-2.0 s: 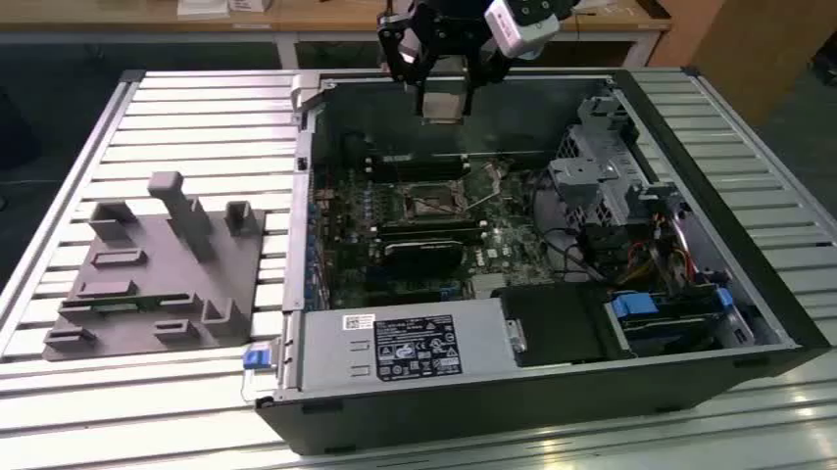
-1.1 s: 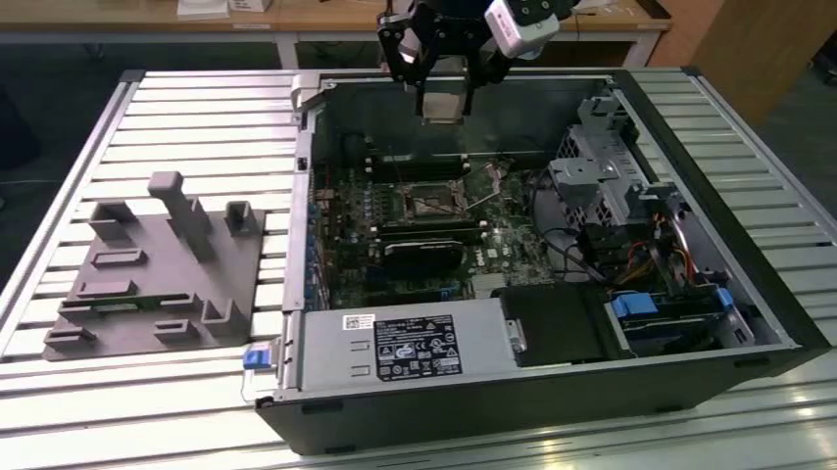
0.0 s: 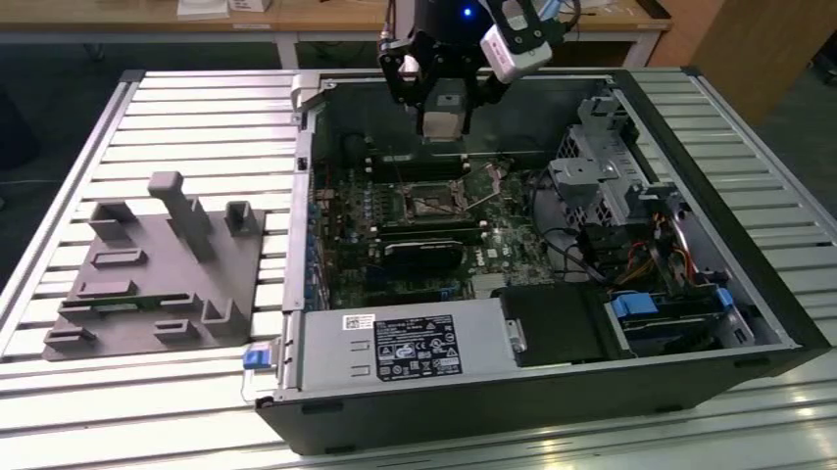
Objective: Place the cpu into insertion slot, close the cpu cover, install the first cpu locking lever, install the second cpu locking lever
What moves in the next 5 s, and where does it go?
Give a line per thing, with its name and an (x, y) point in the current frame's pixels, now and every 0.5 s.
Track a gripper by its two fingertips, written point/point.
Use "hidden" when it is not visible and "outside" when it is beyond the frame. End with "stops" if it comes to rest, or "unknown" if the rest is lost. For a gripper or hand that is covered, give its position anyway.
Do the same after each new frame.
silver CPU chip: (441, 124) (441, 125) (441, 128) (441, 133) (442, 136) (442, 140) (442, 146) (441, 151) (441, 156) (441, 161) (441, 165)
gripper: (461, 139)/(424, 140) (461, 140)/(424, 140) (460, 144)/(424, 145) (460, 147)/(423, 148) (460, 149)/(424, 149) (460, 153)/(425, 154) (460, 159)/(425, 160) (459, 164)/(424, 165) (458, 169)/(424, 170) stops

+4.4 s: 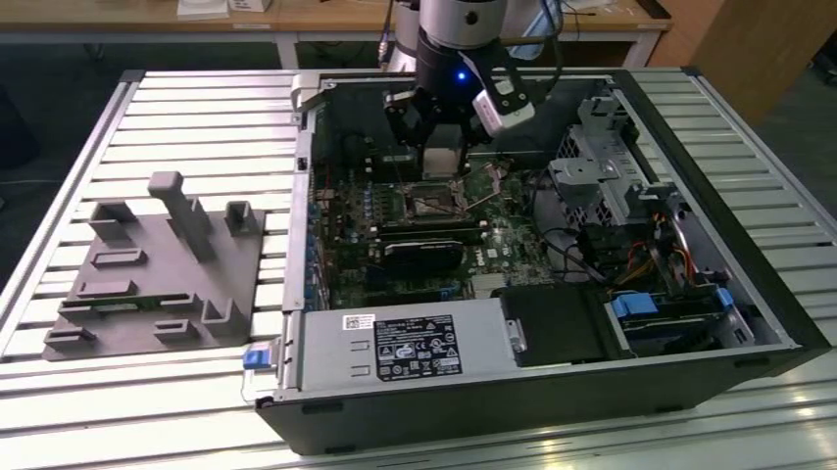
silver CPU chip: (441, 161) (441, 164) (442, 168) (442, 171) (442, 173) (442, 174) (442, 175) stops
gripper: (457, 172)/(424, 173) (457, 174)/(424, 175) (459, 176)/(426, 177) (459, 180)/(426, 181) (458, 183)/(425, 184) (458, 184)/(425, 185) (459, 185)/(426, 185) (459, 187)/(427, 184) stops

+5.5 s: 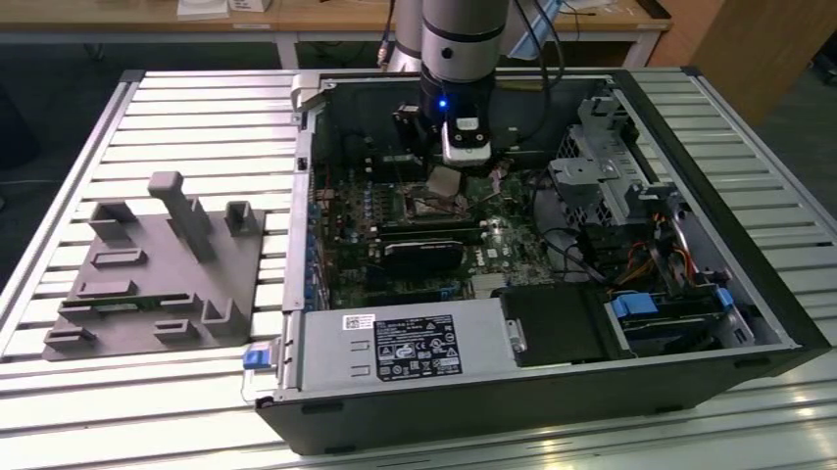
gripper: (461, 196)/(431, 185) (461, 198)/(432, 186) (461, 200)/(434, 186) (461, 202)/(435, 186) (461, 203)/(436, 186) (460, 205)/(438, 186) (459, 206)/(439, 186) (458, 208)/(441, 187) stops

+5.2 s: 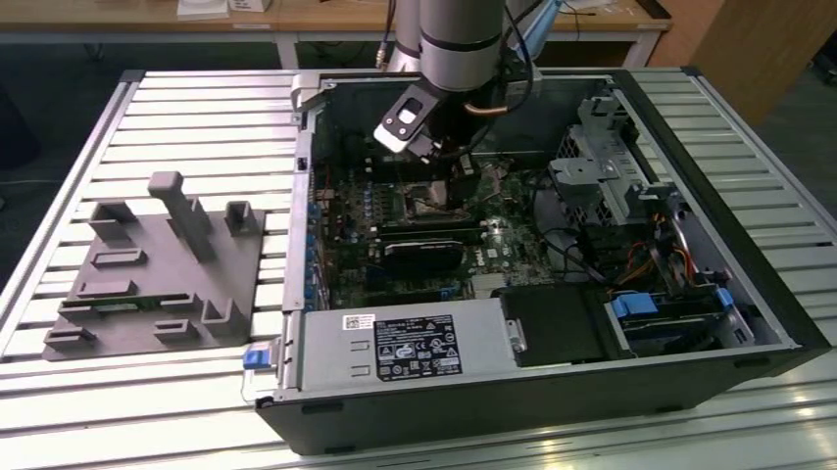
gripper: (454, 213)/(446, 189) (454, 213)/(446, 190) (452, 209)/(444, 186) (450, 209)/(443, 186) (446, 209)/(439, 187) (444, 210)/(437, 188) (441, 210)/(435, 187) stops

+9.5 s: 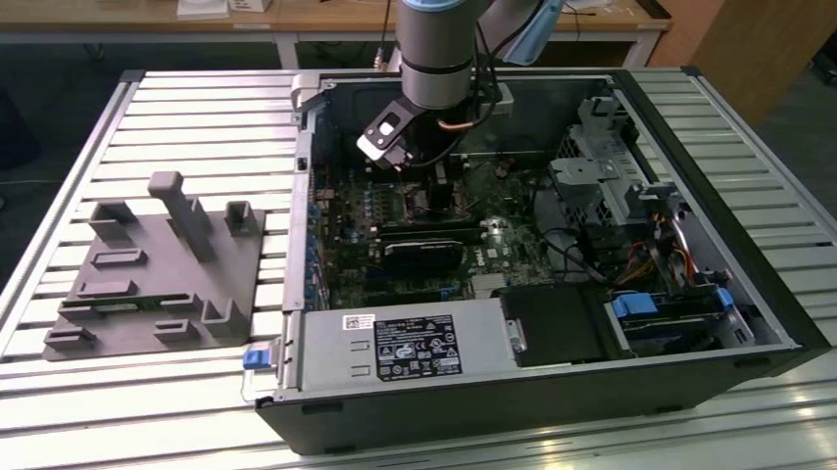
gripper: (436, 222)/(430, 196) (435, 221)/(430, 195) (435, 219)/(430, 193) (435, 217)/(430, 191) (435, 215)/(430, 189) (436, 213)/(430, 187) (436, 213)/(430, 187) (435, 210)/(431, 191) (434, 206)/(432, 196) stops

